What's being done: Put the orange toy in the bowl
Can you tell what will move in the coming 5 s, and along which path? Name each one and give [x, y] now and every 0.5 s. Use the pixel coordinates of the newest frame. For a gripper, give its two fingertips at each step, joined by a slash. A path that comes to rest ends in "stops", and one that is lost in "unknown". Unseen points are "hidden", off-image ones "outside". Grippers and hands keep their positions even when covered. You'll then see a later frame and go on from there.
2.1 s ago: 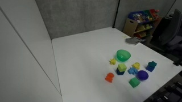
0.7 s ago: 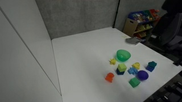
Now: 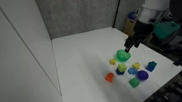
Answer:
orange toy: [109, 77] [109, 77] [109, 77] [109, 77] [109, 77] [109, 77] [109, 77] [109, 77] [108, 77] [107, 74] [110, 65]
gripper: [136, 47]/[127, 52] [135, 49]/[126, 53] [132, 57]/[122, 60] [126, 65]/[116, 66] [121, 70]/[112, 71] [118, 73]/[109, 74] [116, 74]/[107, 74] [116, 75]/[106, 75] [113, 75]/[107, 75] [109, 73]/[105, 72] [113, 63]/[108, 63]

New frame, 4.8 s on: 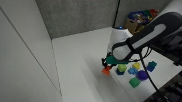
orange toy: [107, 70] [114, 57] [121, 49] [125, 47] [126, 50] [122, 57] [121, 55] stops
gripper: [111, 68]/[106, 68] [118, 55]/[113, 55] [125, 47]/[120, 47] [129, 45]/[125, 45] [130, 48]/[125, 48] [129, 46]/[121, 46] [131, 43]/[122, 44] [141, 47]/[131, 49] [162, 48]/[151, 51] outside/[174, 39] outside/[179, 35]

